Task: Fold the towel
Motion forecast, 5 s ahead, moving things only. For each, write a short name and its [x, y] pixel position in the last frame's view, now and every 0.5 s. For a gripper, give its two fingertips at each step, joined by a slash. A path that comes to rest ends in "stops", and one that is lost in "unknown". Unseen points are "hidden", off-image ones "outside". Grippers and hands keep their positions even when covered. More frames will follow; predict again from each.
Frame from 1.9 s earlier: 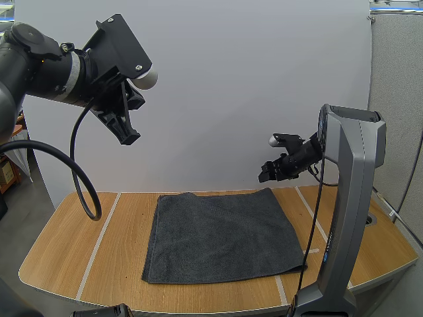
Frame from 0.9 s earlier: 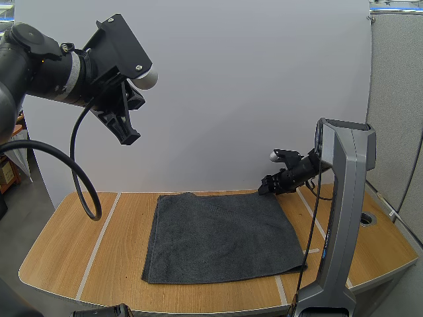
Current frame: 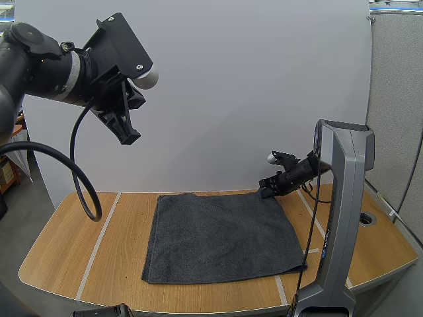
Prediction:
dark gray towel: [222, 236] [221, 236] [218, 236] [212, 236] [207, 237] [200, 236] [194, 233] [183, 232] [174, 232] stops
robot's left gripper: [139, 104]/[139, 104] [139, 103]/[139, 103] [139, 99]/[139, 99] [141, 92]/[141, 92] [141, 92]/[141, 92] [141, 92]/[141, 92] [141, 92]/[141, 92] [141, 92]/[141, 92] [141, 88]/[141, 88] stops
robot's right gripper: [264, 196]/[265, 196] [259, 191]/[260, 191] [238, 186]/[238, 186] [212, 185]/[212, 185] [194, 187]/[194, 187] [180, 188]/[181, 188] [180, 174]/[180, 174] [163, 174]/[163, 174] [139, 183]/[140, 183] [141, 186]/[141, 186] [135, 187]/[146, 186]

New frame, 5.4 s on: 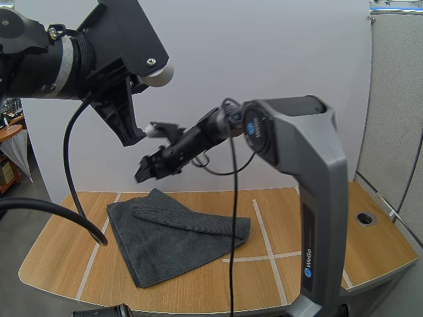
robot's right gripper: [140, 177]/[159, 175] [206, 173]/[223, 174] [250, 196]/[266, 196] [237, 212]/[251, 211] [239, 219]/[253, 217] [239, 224]/[250, 223] [244, 222]/[244, 222] [243, 201]/[244, 201] [243, 201]/[244, 201] [233, 204]/[233, 204] [207, 229]/[207, 229]

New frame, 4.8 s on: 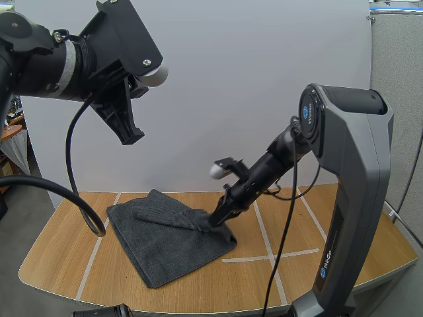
dark gray towel: [168, 236] [161, 240] [147, 243] [136, 244] [137, 244] [137, 244] [137, 244] [137, 244] [137, 245] [137, 245] [148, 244]
robot's right gripper: [214, 220]/[214, 219] [186, 235]/[186, 235] [157, 249]/[158, 249] [139, 255]/[139, 255] [126, 254]/[139, 243] [178, 215]/[193, 212] [182, 230]/[196, 231] [170, 230]/[184, 231] [177, 234]/[190, 235] [163, 239]/[174, 239] [190, 234]/[191, 234]

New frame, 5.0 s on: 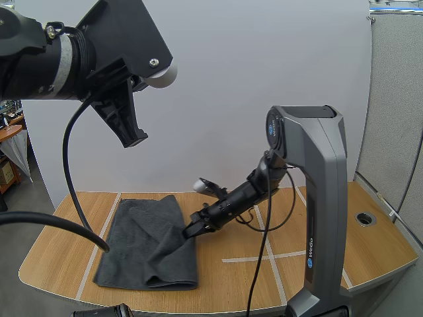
dark gray towel: [148, 244] [196, 240] [226, 236] [227, 235] [227, 235] [227, 235] [227, 235] [227, 235] [226, 235] [221, 234] [218, 235]
robot's right gripper: [190, 234]/[191, 234] [241, 226]/[242, 226] [268, 229]/[269, 228] [263, 226]/[269, 226] [250, 193]/[264, 192] [205, 200]/[219, 195] [209, 201]/[224, 195] [208, 204]/[217, 200] [211, 199]/[211, 199] [197, 185]/[198, 185] [193, 193]/[194, 193]

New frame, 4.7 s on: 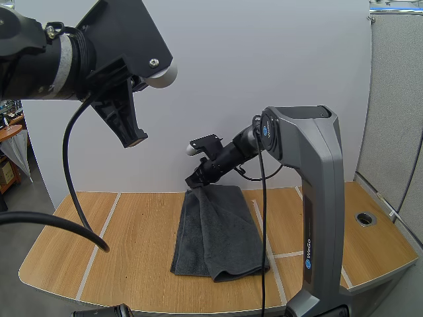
robot's right gripper: [193, 185]/[193, 185] [191, 194]/[194, 193] [185, 180]/[200, 177] [210, 171]/[226, 169] [253, 163]/[254, 162] [270, 176]/[270, 176] [264, 177]/[264, 177] [193, 185]/[193, 185] [159, 200]/[159, 200] [143, 199]/[143, 199] [251, 206]/[251, 206]

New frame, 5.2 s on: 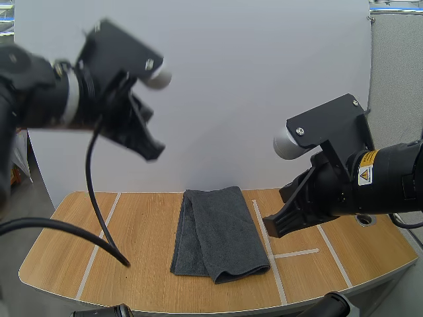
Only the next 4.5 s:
robot's left gripper: [146, 101]/[146, 101] [150, 197]/[163, 209] [176, 223]/[189, 249] [193, 248]/[199, 280] [205, 250]/[211, 280] [209, 255]/[214, 283] [206, 255]/[212, 281] [208, 255]/[214, 280] [206, 260]/[212, 284] [208, 262]/[210, 273]
robot's right gripper: [278, 198]/[278, 198] [285, 195]/[285, 195] [289, 194]/[289, 194] [294, 193]/[294, 193] [296, 193]/[296, 193] [300, 191]/[300, 191] stops

